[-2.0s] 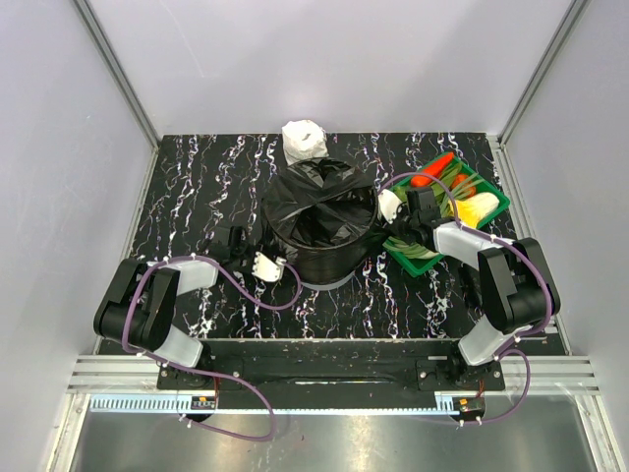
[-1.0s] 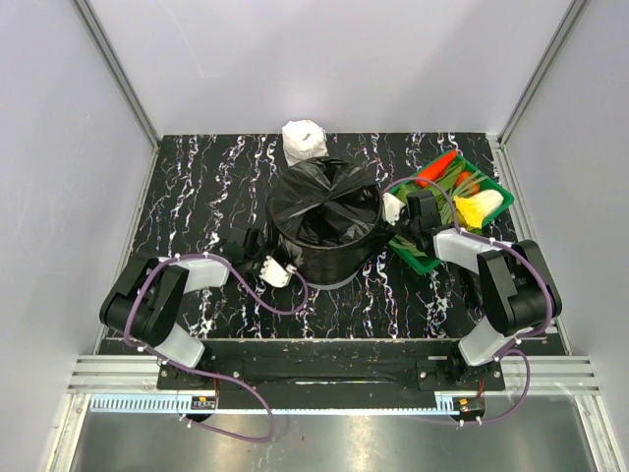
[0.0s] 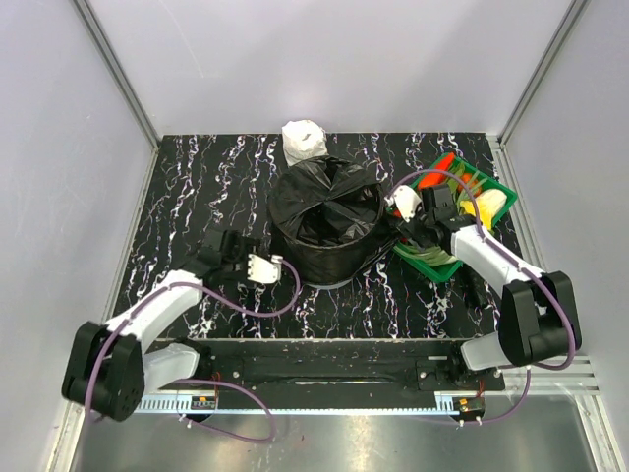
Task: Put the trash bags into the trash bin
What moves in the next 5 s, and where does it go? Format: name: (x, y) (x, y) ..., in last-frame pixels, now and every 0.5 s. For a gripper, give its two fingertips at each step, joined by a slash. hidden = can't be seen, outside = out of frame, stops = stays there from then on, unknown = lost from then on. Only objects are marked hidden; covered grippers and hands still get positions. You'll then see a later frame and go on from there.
robot's left gripper: (239, 243)/(238, 269) (233, 216)/(243, 244) (288, 183)/(297, 212) (305, 192)/(315, 217) (305, 198)/(311, 211) (308, 204)/(308, 204) (299, 205)/(299, 205) (290, 204)/(290, 204) (292, 189)/(302, 218) (315, 180)/(325, 209) (332, 218)/(332, 218)
robot's right gripper: (416, 240)/(428, 227) (412, 216)/(429, 202) (378, 190)/(394, 172) (346, 212)/(358, 193) (339, 223)/(349, 204) (345, 220)/(345, 220) (357, 222)/(357, 222) (363, 221)/(363, 221) (358, 225)/(367, 208) (363, 201)/(376, 184) (392, 185)/(409, 173)

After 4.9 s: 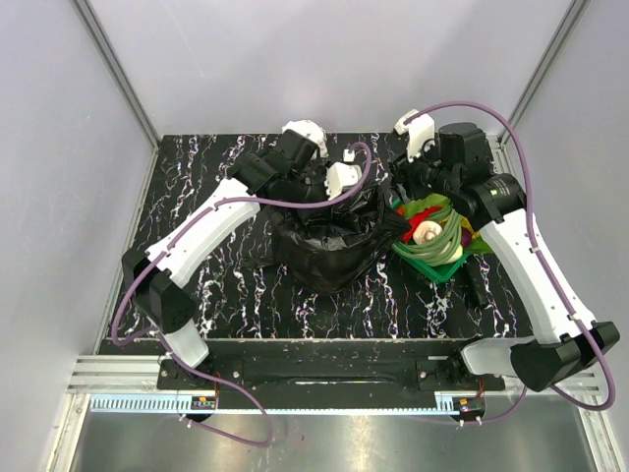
robot's left gripper: (331, 218)/(331, 218) (326, 221)/(330, 238) (326, 221)/(331, 244) (325, 224)/(329, 248) (325, 223)/(329, 248) (326, 224)/(329, 249) (327, 225)/(330, 250) (328, 228)/(330, 253) (329, 231)/(330, 255) stops
robot's right gripper: (391, 184)/(408, 172) (393, 194)/(410, 182) (393, 199)/(411, 187) (372, 167)/(390, 156) (349, 168)/(365, 158) (348, 169)/(363, 158) (348, 174)/(363, 163) (348, 176)/(363, 164) (347, 177)/(363, 164) stops

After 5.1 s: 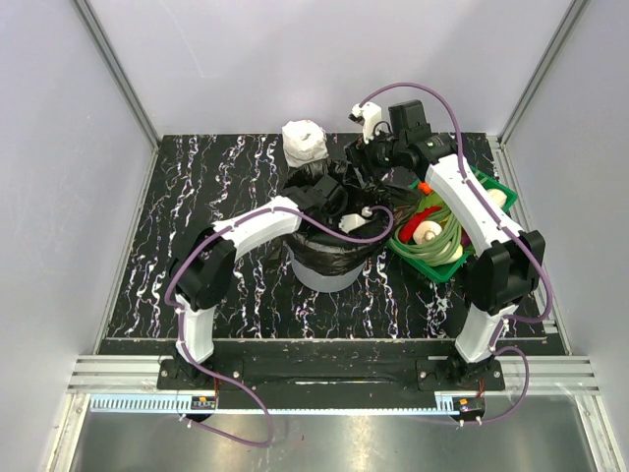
robot's left gripper: (325, 235)/(326, 259) (321, 241)/(321, 265) (318, 243)/(318, 267) (313, 246)/(313, 270) (308, 249)/(308, 273) (311, 240)/(311, 266) (312, 229)/(313, 258) (315, 214)/(318, 244) (318, 189)/(326, 222) (312, 188)/(319, 223) (316, 217)/(314, 249)
robot's right gripper: (344, 180)/(361, 166) (341, 182)/(358, 167) (337, 183)/(354, 166) (335, 185)/(352, 167) (334, 186)/(352, 168) (336, 185)/(354, 167) (337, 181)/(355, 163) (339, 178)/(357, 160) (340, 165)/(360, 146) (352, 155)/(374, 135) (357, 164)/(379, 144)

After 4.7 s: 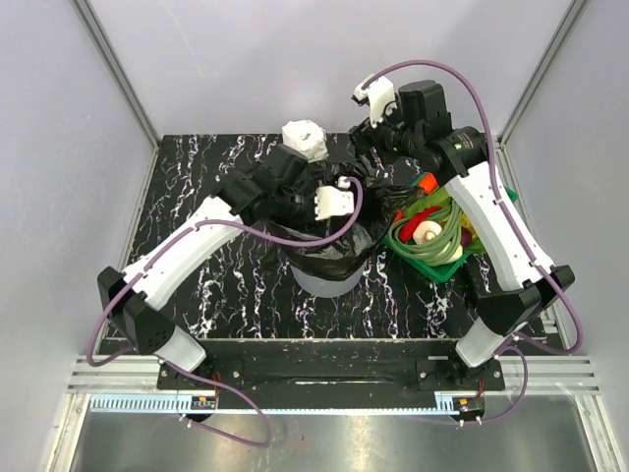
robot's left gripper: (315, 199)/(317, 234) (315, 222)/(313, 253) (318, 232)/(315, 261) (315, 232)/(313, 262) (315, 217)/(316, 249) (318, 203)/(321, 237) (326, 199)/(327, 233) (334, 220)/(326, 249) (331, 232)/(322, 260) (327, 240)/(318, 267) (326, 236)/(318, 264)
robot's right gripper: (357, 157)/(380, 136) (357, 170)/(379, 150) (361, 176)/(383, 156) (362, 181)/(383, 161) (362, 181)/(383, 161) (362, 180)/(384, 160) (375, 168)/(398, 149) (384, 163)/(408, 145) (385, 169)/(409, 151) stops

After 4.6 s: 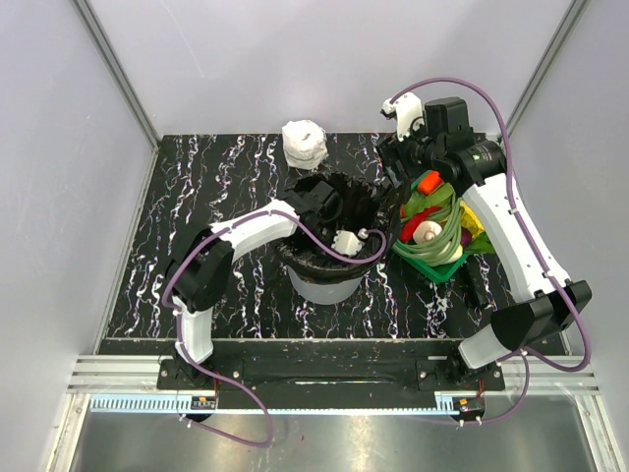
robot's left gripper: (327, 240)/(318, 266) (326, 232)/(318, 262) (325, 218)/(320, 250) (323, 202)/(321, 238) (314, 185)/(319, 224) (309, 180)/(320, 219) (293, 169)/(310, 209) (267, 170)/(288, 210) (252, 175)/(275, 213) (249, 177)/(272, 215) (244, 182)/(268, 218)
robot's right gripper: (385, 171)/(409, 153) (386, 171)/(410, 152) (392, 174)/(416, 155) (395, 183)/(408, 173) (390, 201)/(396, 196) (382, 220)/(397, 206) (401, 226)/(417, 205) (385, 254)/(395, 234) (381, 247)/(382, 246) (380, 255)/(380, 255) (375, 260)/(384, 243)

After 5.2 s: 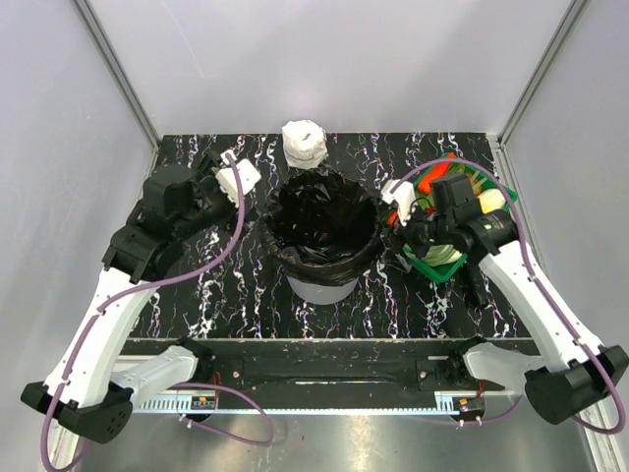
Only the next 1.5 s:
robot's left gripper: (232, 177)/(260, 210) (195, 167)/(233, 185) (174, 172)/(213, 180) (176, 173)/(213, 179)
robot's right gripper: (383, 259)/(397, 235) (409, 228)/(439, 203) (419, 179)/(456, 165) (414, 176)/(451, 165)

